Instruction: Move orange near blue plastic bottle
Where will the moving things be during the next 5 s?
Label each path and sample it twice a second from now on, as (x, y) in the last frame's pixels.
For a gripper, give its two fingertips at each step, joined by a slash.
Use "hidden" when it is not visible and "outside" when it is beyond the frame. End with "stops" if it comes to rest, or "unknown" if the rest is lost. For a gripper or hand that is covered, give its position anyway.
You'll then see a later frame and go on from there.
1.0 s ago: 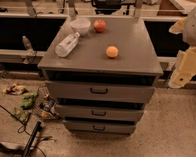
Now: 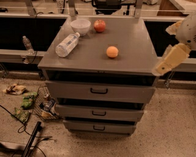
orange: (112, 52) (112, 52) (112, 52) (112, 52) (112, 52) (112, 52) (112, 52) (109, 50) (100, 46) (92, 41) (86, 41)
robot gripper: (154, 73)/(166, 30) (136, 56)/(155, 25) (129, 49)/(149, 20) (122, 54)/(142, 30) (116, 57)/(132, 36) (112, 59)/(127, 37) (108, 57)/(119, 41) (103, 53)/(108, 43) (94, 48)/(99, 39) (86, 43)/(90, 35) (80, 42)/(85, 35)

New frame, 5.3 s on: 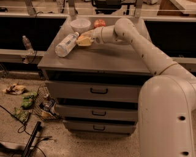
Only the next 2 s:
robot gripper: (77, 42)/(81, 35) (75, 42)/(80, 35) (75, 43)/(81, 34) (82, 41)/(93, 25) (89, 39)/(105, 16)

